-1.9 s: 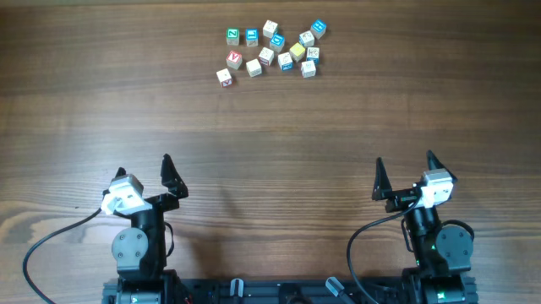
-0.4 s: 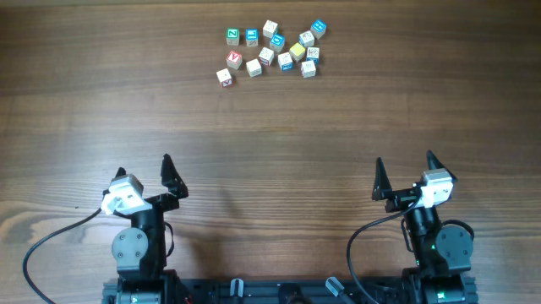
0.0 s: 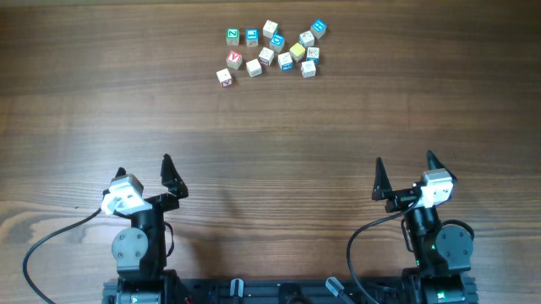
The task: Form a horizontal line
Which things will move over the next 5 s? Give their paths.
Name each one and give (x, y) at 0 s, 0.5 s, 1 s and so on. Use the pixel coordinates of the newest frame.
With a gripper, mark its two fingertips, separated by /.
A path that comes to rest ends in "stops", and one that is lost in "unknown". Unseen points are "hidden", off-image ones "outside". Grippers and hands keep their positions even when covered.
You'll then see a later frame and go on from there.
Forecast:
robot's left gripper: (124, 169)/(166, 156) (124, 169)/(166, 156) (124, 169)/(166, 156) (124, 169)/(166, 156) (123, 167)/(165, 155) (144, 160)/(185, 156) (153, 117)/(196, 118) (201, 129)/(212, 131) (213, 150)/(213, 150) (207, 148)/(207, 148) (159, 74)/(159, 74)

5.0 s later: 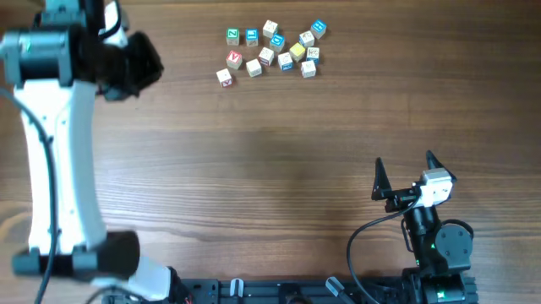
red letter A block: (234, 59) (234, 59) (234, 59) (234, 59) (234, 59) (234, 59) hidden (208, 111) (221, 125) (230, 134) (230, 133)
robot's left gripper: (159, 74)/(159, 74) (213, 37)/(213, 37) (226, 55)/(240, 51) (228, 53)/(249, 51) (227, 53)/(234, 52) (227, 54)/(234, 54) (212, 20)/(221, 19) (195, 82)/(204, 81) (219, 122)/(226, 121) (227, 129)/(234, 129) (224, 126)/(235, 126)

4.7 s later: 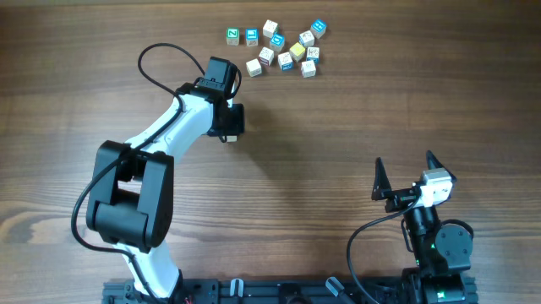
robot's left gripper: (226, 128)/(235, 127) (221, 126)/(236, 126) (224, 127)/(232, 127) (217, 123)/(238, 123) (207, 44)/(236, 38) (212, 76)/(236, 70) (218, 75)/(230, 72) (219, 74)/(229, 72) (220, 73)/(227, 71) (211, 54)/(219, 52) (247, 114)/(254, 113)

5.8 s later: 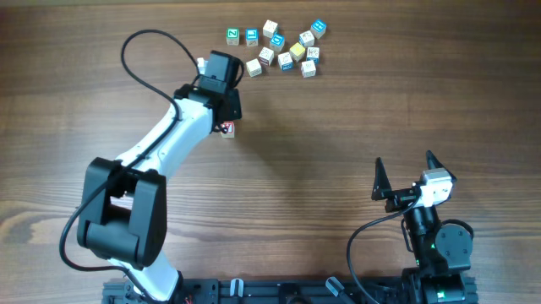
white block with red side: hidden (199, 123) (205, 127) (207, 129) stops
robot's left gripper: (217, 107)/(223, 106) (194, 118)/(201, 117) (199, 124)/(206, 123) (197, 127)/(210, 125) (199, 123)/(209, 121) (200, 124)/(212, 123) (195, 117)/(206, 113) (190, 128)/(190, 128) (196, 129)/(197, 128) (199, 128)/(200, 128) (199, 122)/(200, 122)

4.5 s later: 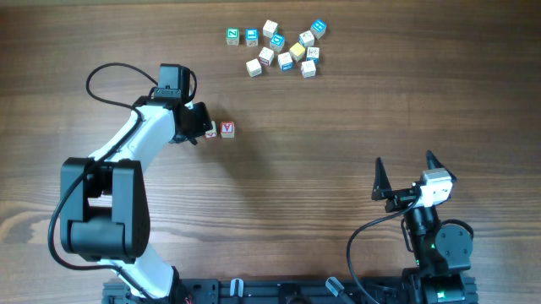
robot's left gripper: (199, 128)/(200, 128) (199, 122)/(200, 122) (207, 126)/(208, 125) (209, 130)/(211, 130) (206, 124)/(207, 124) (202, 124)/(202, 124) (210, 124)/(210, 124) (212, 126)/(212, 126) (177, 74)/(186, 72) (246, 63)/(270, 74) (249, 61)/(264, 69)

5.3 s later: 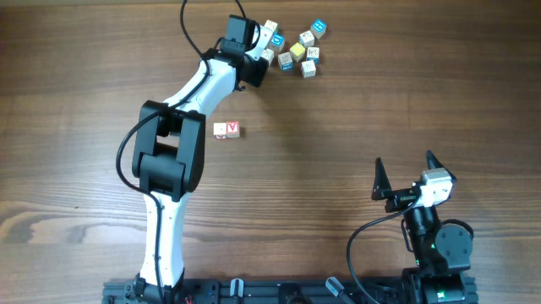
robot's left gripper: (252, 64)/(260, 68) (245, 77)/(261, 82) (241, 89)/(259, 91) (239, 88)/(256, 84) (240, 84)/(257, 76) (237, 87)/(255, 84) (237, 86)/(255, 85) (239, 92)/(251, 87) (240, 89)/(250, 86) (202, 81)/(213, 79) (182, 122)/(191, 120)

